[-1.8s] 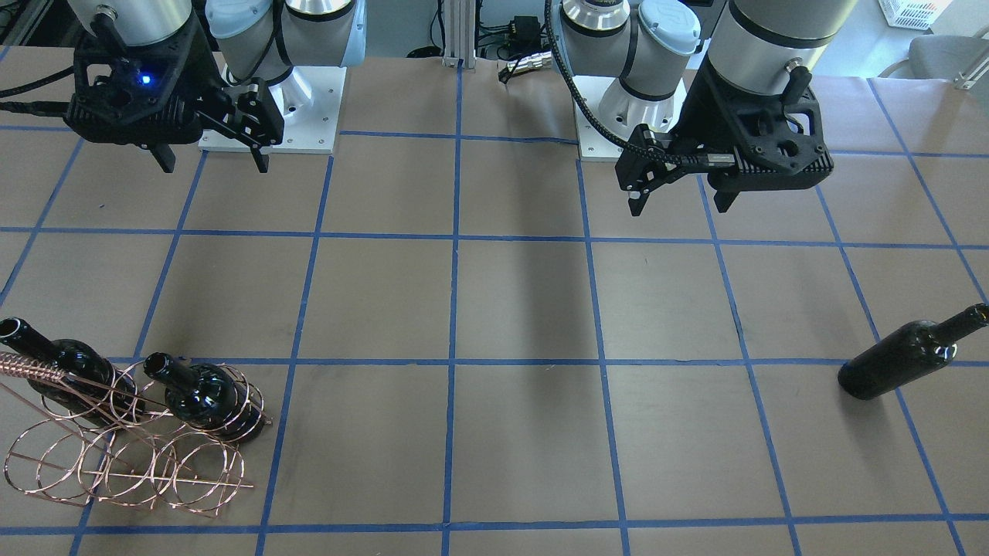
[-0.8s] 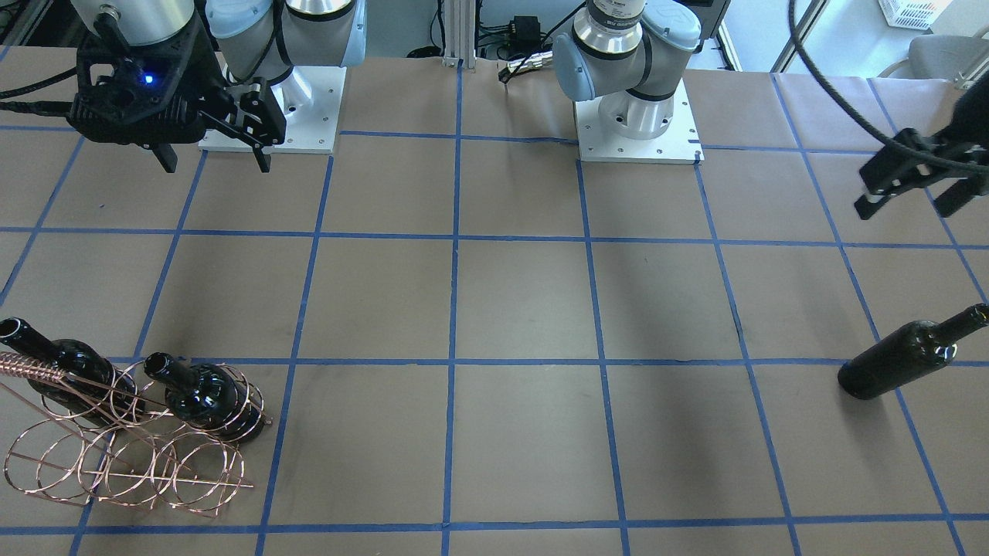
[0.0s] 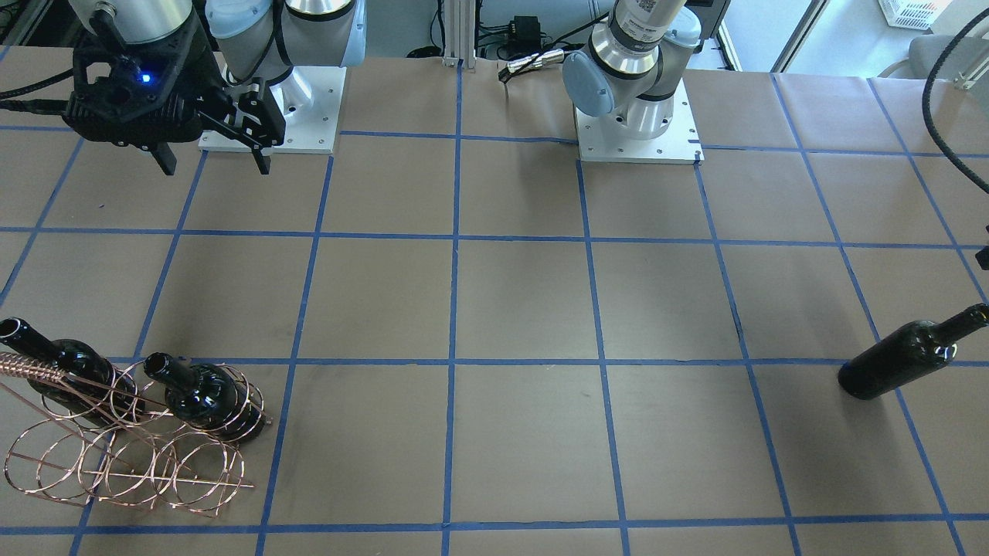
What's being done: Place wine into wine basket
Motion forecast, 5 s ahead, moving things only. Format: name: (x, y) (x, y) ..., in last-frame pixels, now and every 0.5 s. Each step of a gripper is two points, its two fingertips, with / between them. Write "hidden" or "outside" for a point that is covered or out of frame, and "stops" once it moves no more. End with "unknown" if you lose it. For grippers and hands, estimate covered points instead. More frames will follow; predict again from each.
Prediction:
dark wine bottle: (907, 354) (907, 354) (907, 354) (907, 354) (907, 354) (907, 354) (907, 354) (907, 354) (907, 354) (902, 347) (895, 336)
robot's left gripper: outside/(985, 264) outside outside/(964, 325) outside/(956, 329) outside/(948, 329) outside/(947, 328) (983, 325)/(946, 326) (972, 322)/(942, 323) stops

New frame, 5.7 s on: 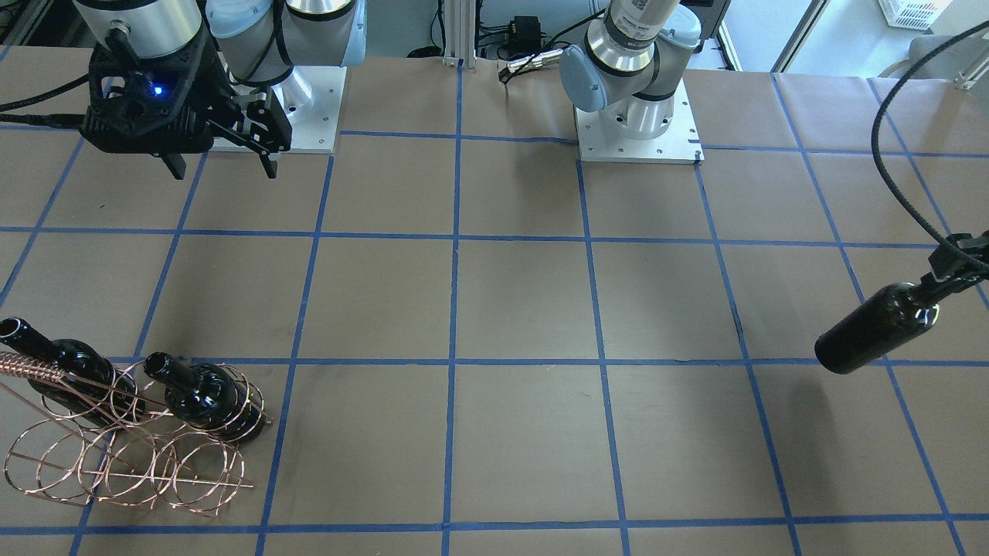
dark wine bottle: (885, 321) (776, 284) (666, 246) (598, 225) (572, 220) (562, 217) (563, 217) (567, 217) stops
robot's left gripper: (946, 284)/(923, 285) (810, 224)/(787, 228) (686, 189)/(666, 197) (596, 179)/(577, 189) (584, 177)/(566, 186) (577, 177)/(559, 186) (582, 178)/(564, 186) (587, 179)/(569, 186) (595, 183)/(576, 189) stops

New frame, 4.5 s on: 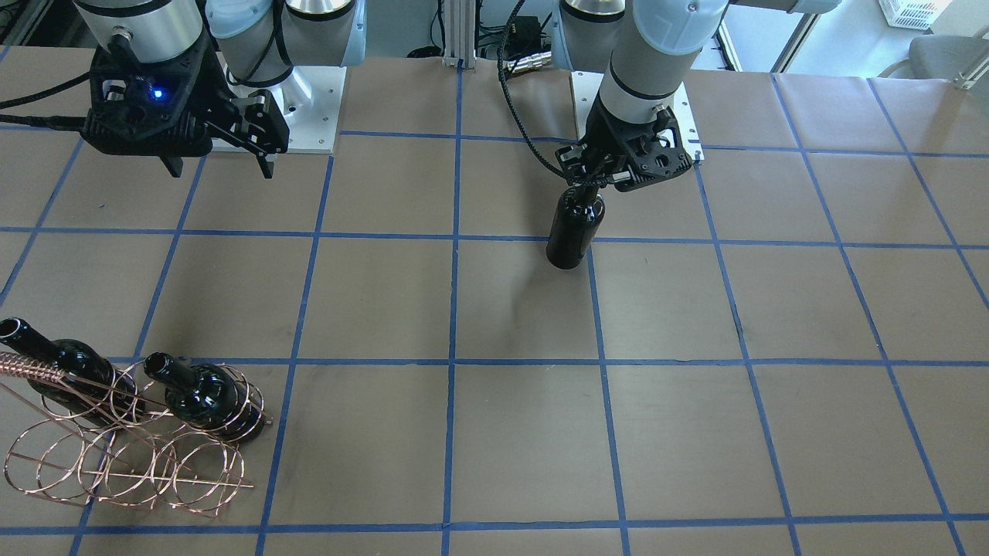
robot's left gripper: (598, 184)/(579, 190) (596, 185)/(578, 190) (597, 185)/(577, 191) (601, 180)/(574, 188) (613, 183)/(579, 193) (695, 197)/(641, 203) (845, 205)/(781, 203) (920, 207)/(854, 203) stops
robot's right gripper: (266, 175)/(181, 173) (266, 179)/(181, 178) (262, 181)/(176, 180) (264, 181)/(177, 179) (263, 187)/(178, 184) (263, 187)/(177, 184) (259, 190)/(171, 186) (353, 174)/(269, 174) (489, 139)/(413, 142) (574, 126)/(507, 129) (608, 144)/(546, 146)

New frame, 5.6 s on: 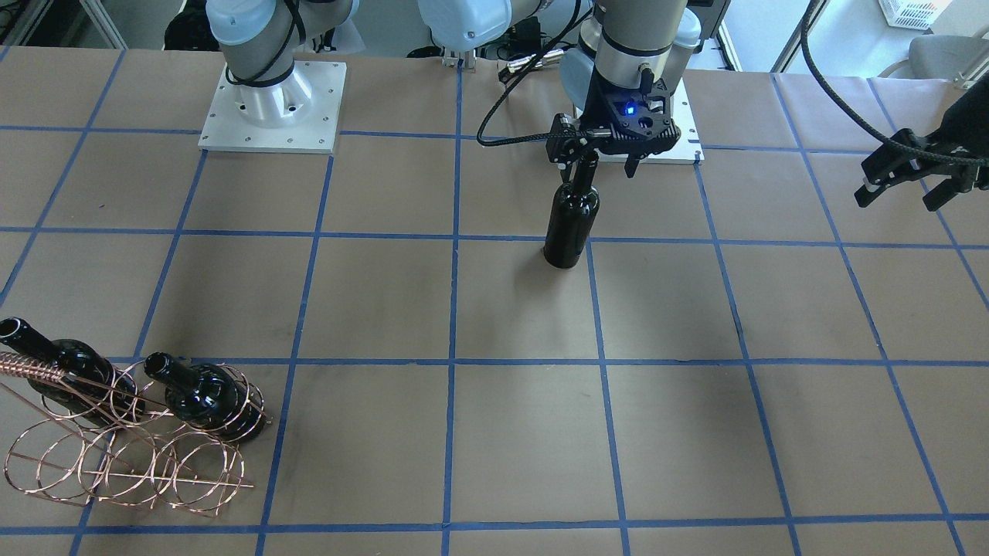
robot's right gripper: (625, 177)/(566, 181) (622, 187)/(566, 190) (616, 194)/(562, 198) (609, 198)/(564, 201) (600, 201)/(561, 203) (593, 200)/(571, 201) (584, 200)/(584, 200) (594, 199)/(572, 201) (599, 192)/(556, 194) stops

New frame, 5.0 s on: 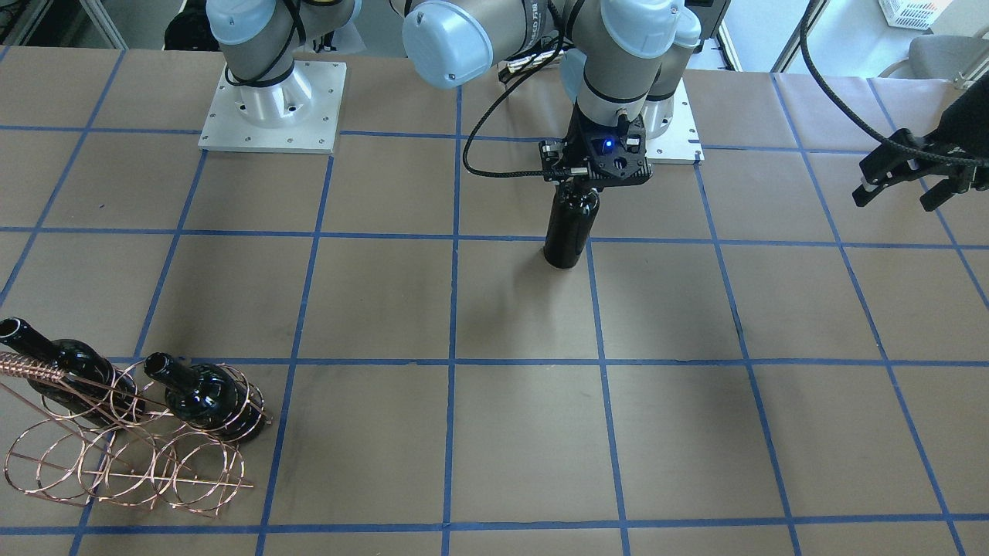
dark wine bottle: (572, 218) (571, 218) (570, 218) (571, 218) (571, 218) (572, 218) (572, 218) (573, 218) (570, 222) (506, 230) (420, 234)
robot's right gripper: (596, 190)/(559, 192) (592, 192)/(564, 194) (582, 193)/(579, 193) (581, 195)/(581, 195) (591, 195)/(566, 198) (602, 186)/(559, 190) (602, 180)/(562, 183) (593, 183)/(572, 184) (587, 187)/(566, 189) (530, 183)/(507, 185) (432, 191)/(406, 193)

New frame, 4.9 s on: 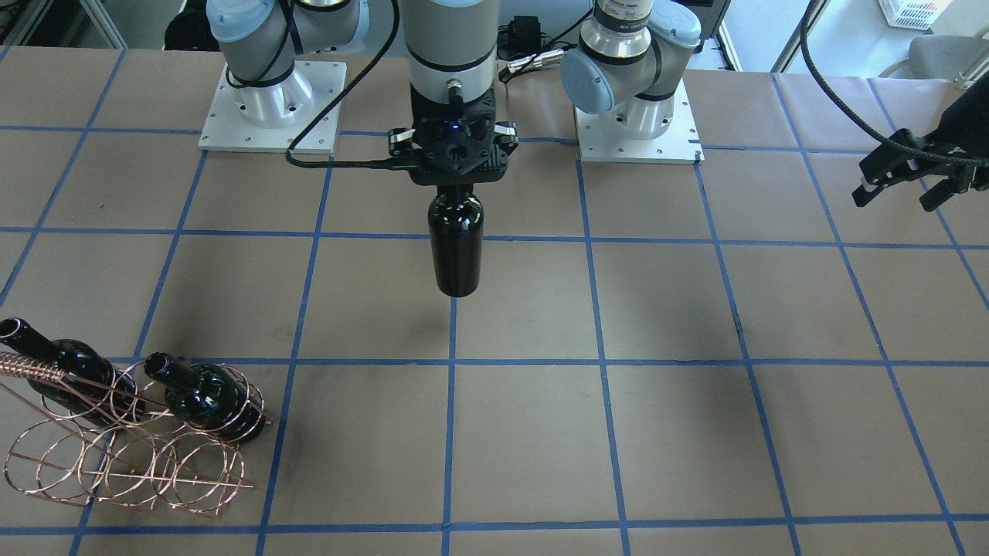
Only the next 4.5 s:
dark wine bottle: (456, 236) (319, 228) (186, 221) (132, 253) (101, 285) (107, 317) (112, 344) (116, 350) (120, 356) (124, 361)
robot's left gripper: (921, 206)/(858, 202) (921, 206)/(858, 202) (907, 205)/(846, 204) (812, 192)/(745, 200) (751, 193)/(677, 201) (734, 207)/(657, 212) (724, 212)/(648, 214) (718, 211)/(642, 214) stops
robot's right gripper: (464, 189)/(439, 191) (318, 177)/(289, 179) (175, 154)/(142, 157) (86, 176)/(50, 183) (69, 230)/(32, 238) (73, 264)/(38, 275) (78, 290)/(43, 302) (80, 299)/(47, 312) (87, 307)/(54, 322) (93, 315)/(63, 330)

